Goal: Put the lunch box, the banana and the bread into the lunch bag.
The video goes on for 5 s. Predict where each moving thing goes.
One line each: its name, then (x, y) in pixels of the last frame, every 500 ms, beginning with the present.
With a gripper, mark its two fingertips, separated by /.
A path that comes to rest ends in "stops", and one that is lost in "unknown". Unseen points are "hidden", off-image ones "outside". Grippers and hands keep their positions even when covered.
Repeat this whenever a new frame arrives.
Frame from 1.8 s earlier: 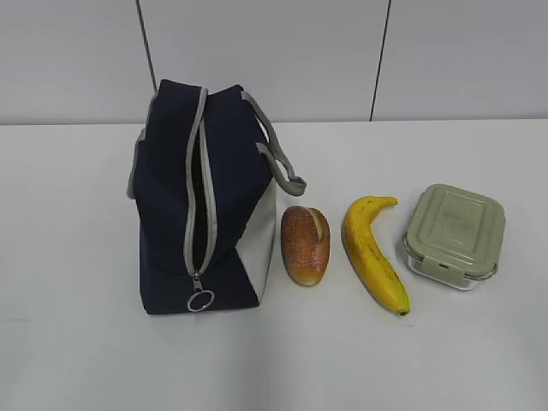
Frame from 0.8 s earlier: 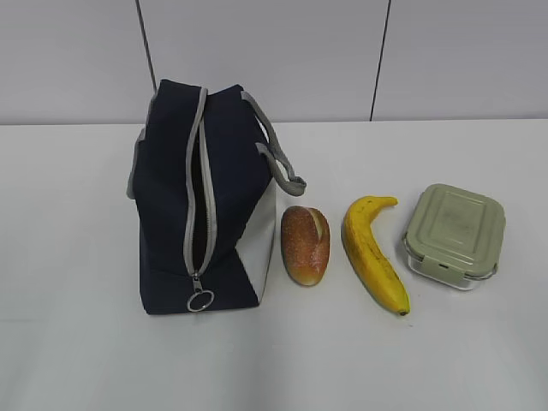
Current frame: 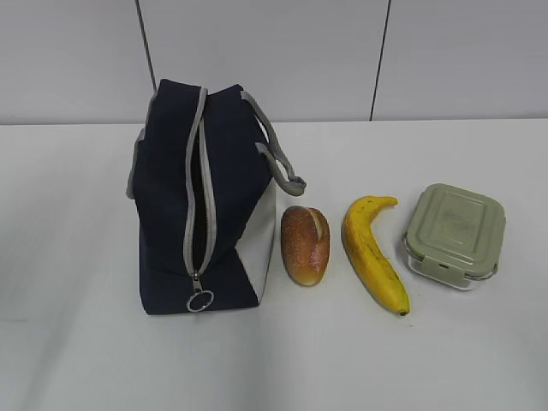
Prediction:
robot's left gripper: outside outside/(21, 139) (70, 117)/(105, 104) (134, 128)/(166, 116) (145, 144)/(175, 133) (159, 138)/(159, 138) stops
robot's right gripper: outside outside outside outside outside outside outside outside outside outside (508, 232)/outside

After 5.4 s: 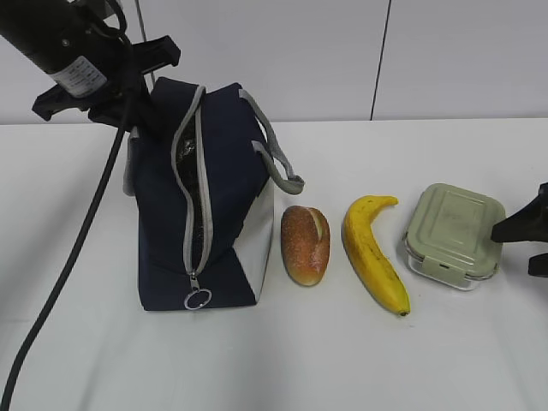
green-lidded lunch box: (454, 236) (454, 236) (454, 236) (454, 236) (450, 235) (443, 233) (442, 191) (377, 125) (316, 107) (261, 102) (231, 121)
robot's right gripper: (497, 235)/(529, 264) (496, 237)/(527, 265) (480, 242)/(509, 275) (469, 230)/(496, 265) (464, 228)/(484, 259) (464, 228)/(477, 251) (463, 195)/(473, 218) (413, 130)/(421, 153) (306, 49)/(315, 76) (262, 76)/(278, 98) (250, 110)/(267, 130)

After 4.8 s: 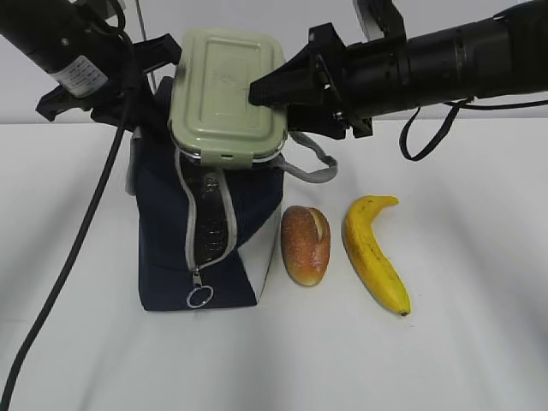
green-lidded lunch box: (228, 98) (236, 154) (247, 158) (225, 170) (205, 175) (210, 187) (214, 199) (213, 209) (213, 214) stops
brown bread roll: (306, 245) (314, 243) (317, 242) (314, 244) (312, 245) (316, 244) (317, 243) (313, 244) (310, 244) stops
robot's right gripper: (259, 92)/(275, 114) (259, 146)/(278, 160) (269, 151)/(289, 163) (240, 164)/(262, 175) (212, 167)/(235, 178) (221, 192)/(244, 201) (220, 197)/(247, 207) (205, 185)/(236, 200) (245, 157)/(282, 174) (319, 112)/(365, 119) (356, 196)/(403, 197)

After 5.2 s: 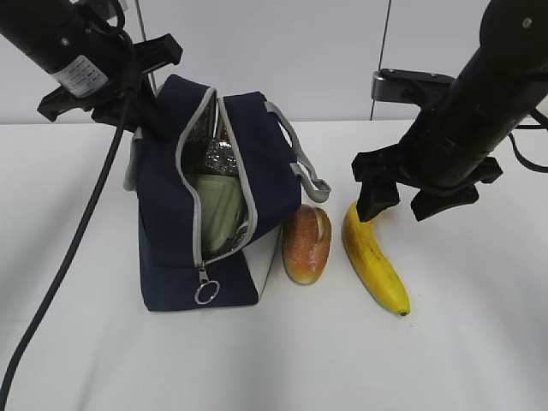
yellow banana: (371, 253) (371, 253) (371, 254) (371, 256) (382, 225) (354, 158) (293, 111) (232, 141) (211, 164) (221, 190) (224, 174)
robot's right gripper: (365, 214)/(412, 213) (361, 248)/(405, 245) (351, 256)/(394, 254) (356, 256)/(379, 254) (368, 237)/(388, 234) (369, 135)/(391, 133) (275, 95)/(294, 103) (227, 119)/(243, 132) (206, 145)/(222, 155) (216, 177)/(233, 186) (219, 153)/(236, 163)

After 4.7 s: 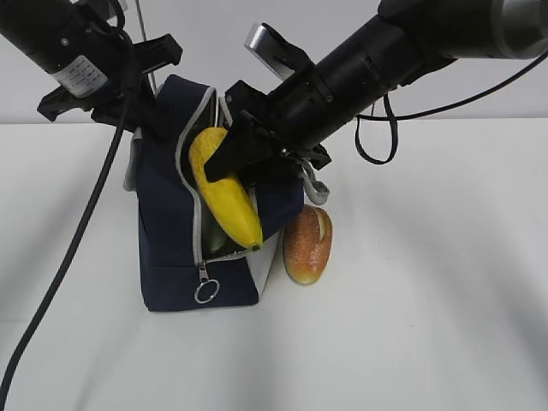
yellow banana: (225, 188) (224, 162) (202, 179) (195, 186) stops
brown bread roll: (307, 244) (307, 244) (308, 244) (307, 244) (307, 244) (307, 244) (307, 244) (307, 244) (306, 244) (305, 246) (337, 231)
robot's right gripper: (218, 170)/(235, 179) (220, 142)/(238, 153) (199, 142)/(229, 166) (198, 94)/(231, 125) (277, 115)/(316, 129) (324, 190)/(364, 198) (325, 242)/(365, 249) (300, 219)/(345, 233) (289, 219)/(332, 232) (287, 234)/(324, 245) (317, 226)/(345, 232)

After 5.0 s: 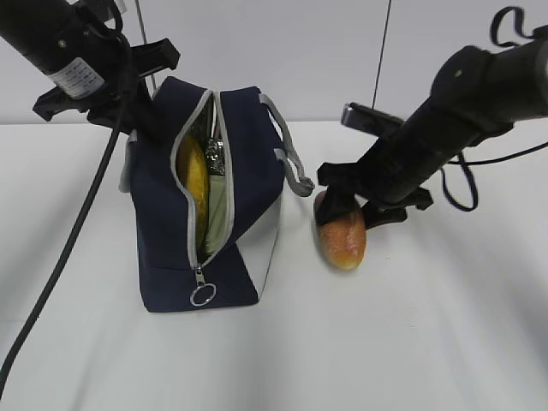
brown bread roll: (340, 229) (355, 150) (254, 108) (222, 139) (217, 159) (218, 156) (214, 138) (217, 169) (221, 192) (223, 201) (223, 201)
robot's right gripper: (325, 219)/(354, 225) (336, 128)/(362, 147) (241, 71)/(263, 101) (208, 122)/(231, 148) (203, 131)/(236, 166) (204, 134)/(239, 166) (199, 111)/(230, 138) (206, 132)/(243, 154) (202, 123)/(240, 145) (242, 115)/(279, 125) (261, 143)/(295, 148)

